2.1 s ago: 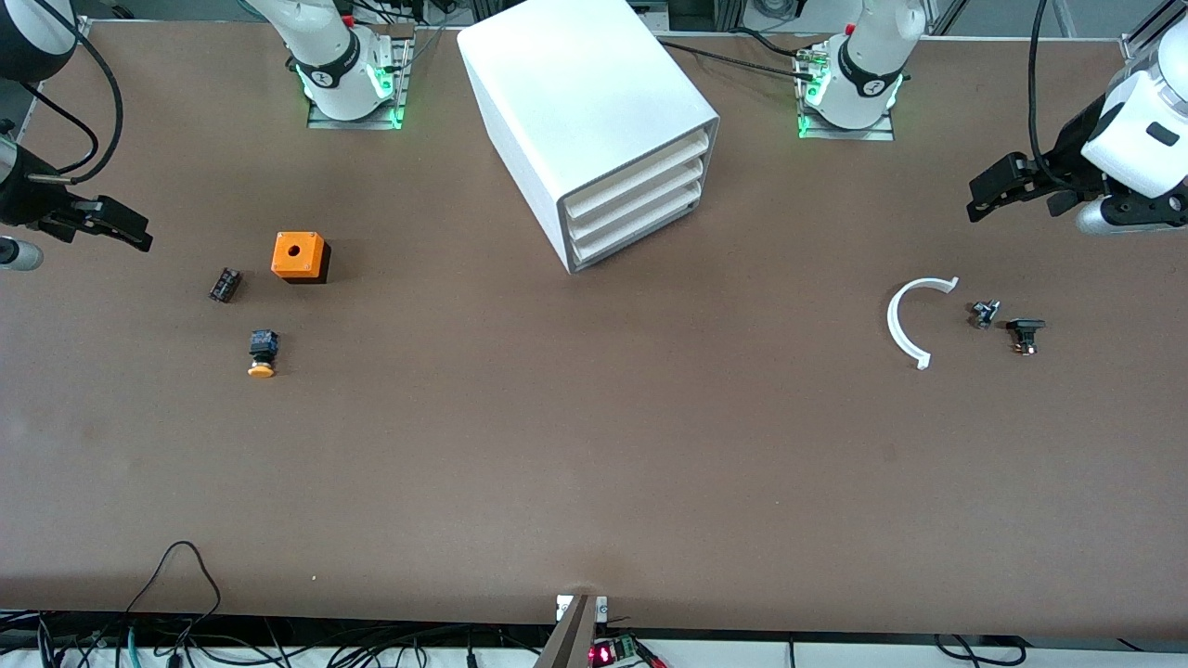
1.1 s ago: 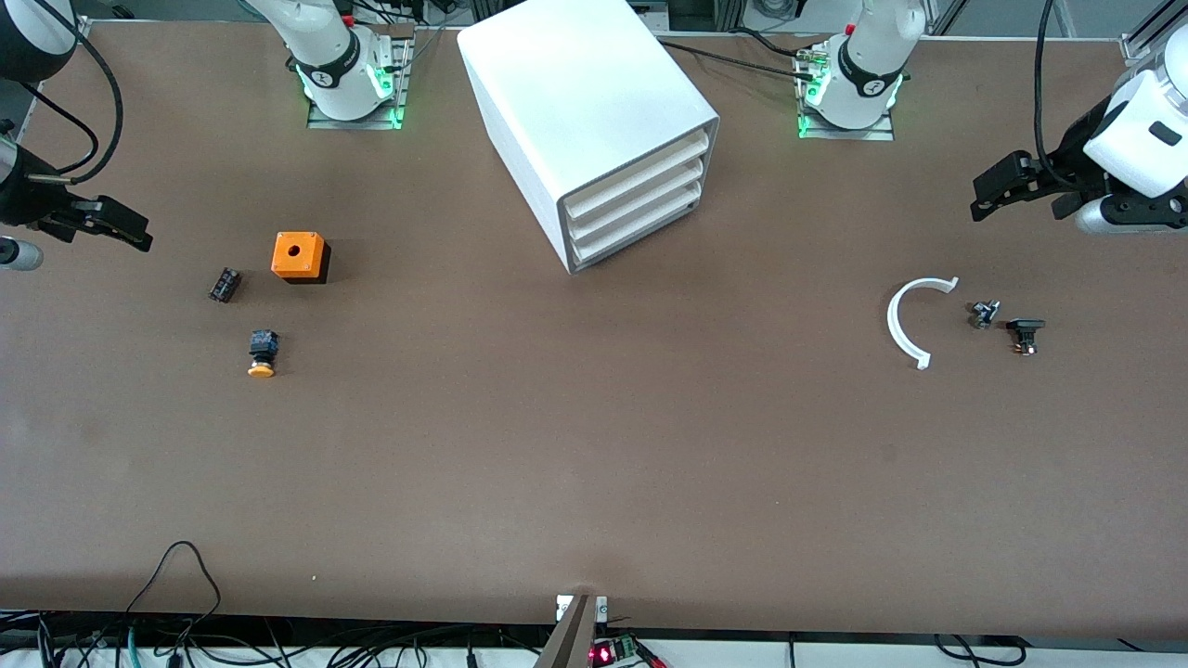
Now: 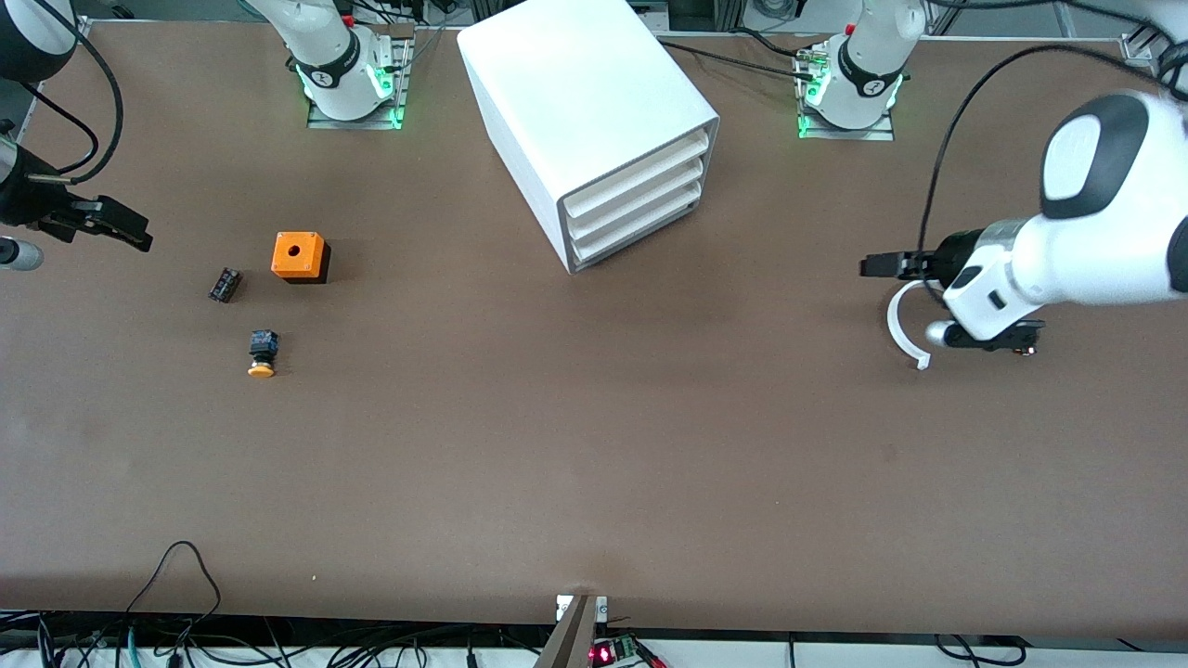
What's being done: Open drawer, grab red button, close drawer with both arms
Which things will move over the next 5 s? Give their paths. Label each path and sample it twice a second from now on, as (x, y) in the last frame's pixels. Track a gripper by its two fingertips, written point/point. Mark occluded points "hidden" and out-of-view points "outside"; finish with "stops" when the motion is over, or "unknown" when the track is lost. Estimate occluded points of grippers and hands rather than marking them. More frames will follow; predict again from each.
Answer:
white drawer: (601, 152) (601, 152) (601, 152) (602, 153) (604, 156) (615, 171) (640, 204) (664, 236) stops
robot's left gripper: (862, 268)/(916, 270) (763, 269)/(794, 271) (685, 220)/(710, 230) (659, 189)/(684, 201) (658, 180)/(672, 187) (700, 234)/(707, 237) (734, 275)/(748, 280) (831, 323)/(858, 333) (935, 260)/(987, 280) (990, 181)/(1063, 185) (976, 192)/(1053, 197)
robot's right gripper: (74, 236)/(145, 245) (74, 236)/(145, 245) (74, 236)/(144, 245) (74, 236)/(144, 245) (78, 237)/(149, 246) (101, 240)/(172, 250) (125, 260)/(196, 270) (196, 268)/(266, 264) (367, 334)/(431, 309) (497, 365)/(547, 316) (601, 318)/(625, 260)

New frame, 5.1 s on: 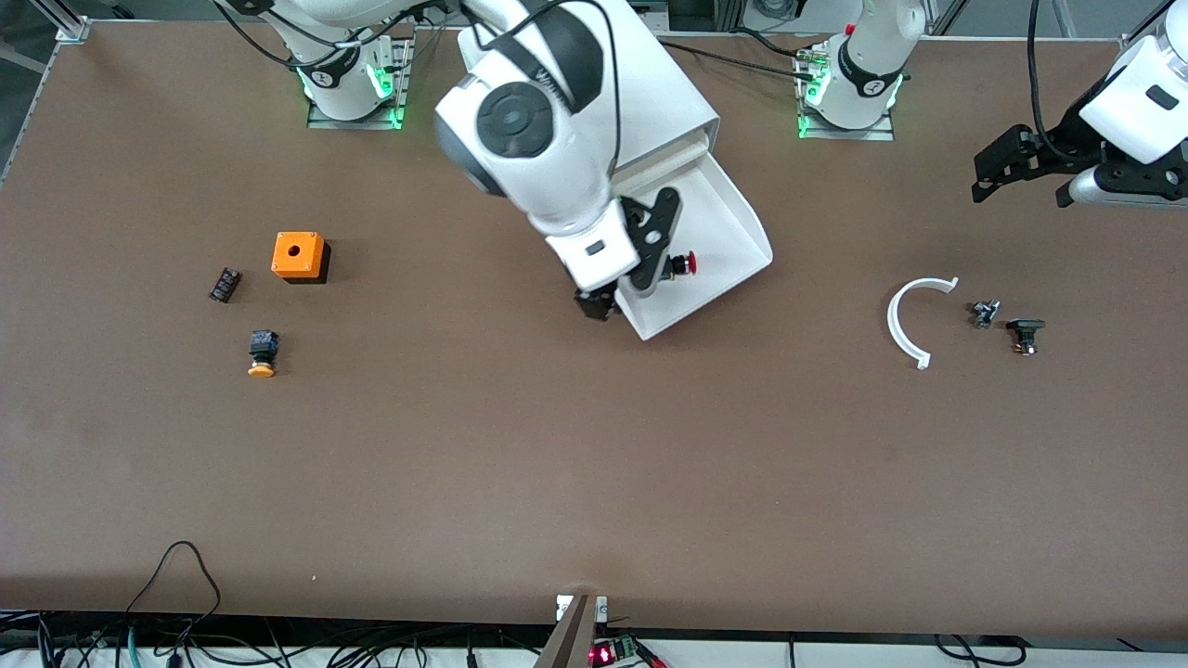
red push button: (670, 265) (670, 265) (670, 265) (670, 265) (670, 265) (670, 265) (670, 265) (596, 298) (515, 334) (434, 370) (370, 372)
robot's left gripper: (977, 196)/(1054, 201) (988, 209)/(1066, 213) (992, 215)/(1072, 219) (992, 215)/(1072, 219) (991, 215)/(1071, 219) (990, 215)/(1070, 219) (989, 215)/(1069, 219) (987, 223)/(1067, 227) (911, 258)/(981, 256) (787, 304)/(841, 292) (758, 329)/(803, 316)
robot's right gripper: (612, 311)/(633, 254) (635, 304)/(643, 251) (656, 298)/(659, 248) (659, 296)/(660, 247) (657, 295)/(657, 247) (659, 283)/(658, 255) (661, 280)/(661, 259) (659, 279)/(666, 258) (537, 338)/(559, 320) (410, 362)/(438, 357) (331, 355)/(356, 356)

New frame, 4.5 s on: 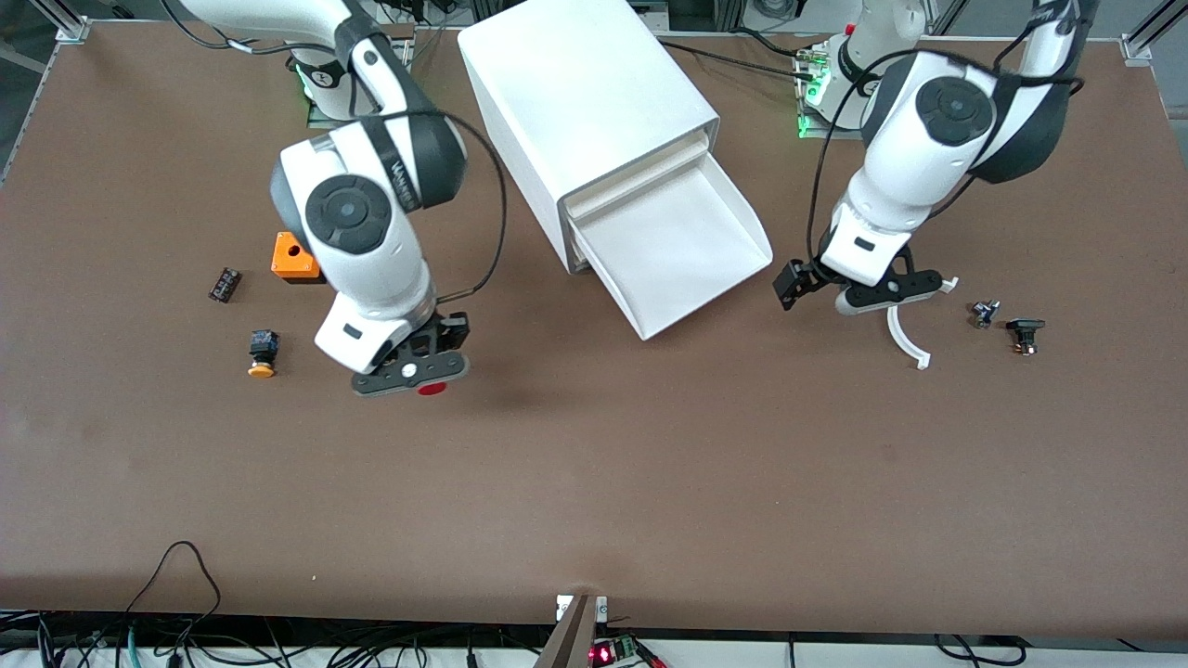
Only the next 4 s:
white drawer: (668, 241) (668, 241) (651, 219) (617, 175) (601, 152) stops
red push button: (431, 371) (367, 372) (342, 364) (350, 354) stops
robot's left gripper: (784, 306)/(838, 294) (757, 329)/(802, 315) (708, 300)/(753, 286) (651, 235)/(698, 227) (640, 217)/(688, 211) (723, 292)/(769, 274) (857, 271)/(919, 256) (967, 219)/(1039, 205) (968, 222)/(1037, 209)
robot's right gripper: (407, 362)/(434, 357) (328, 355)/(353, 356) (326, 356)/(348, 357) (338, 346)/(360, 347) (302, 340)/(352, 349) (263, 331)/(322, 345) (179, 325)/(243, 348) (58, 290)/(129, 312) (72, 257)/(143, 271)

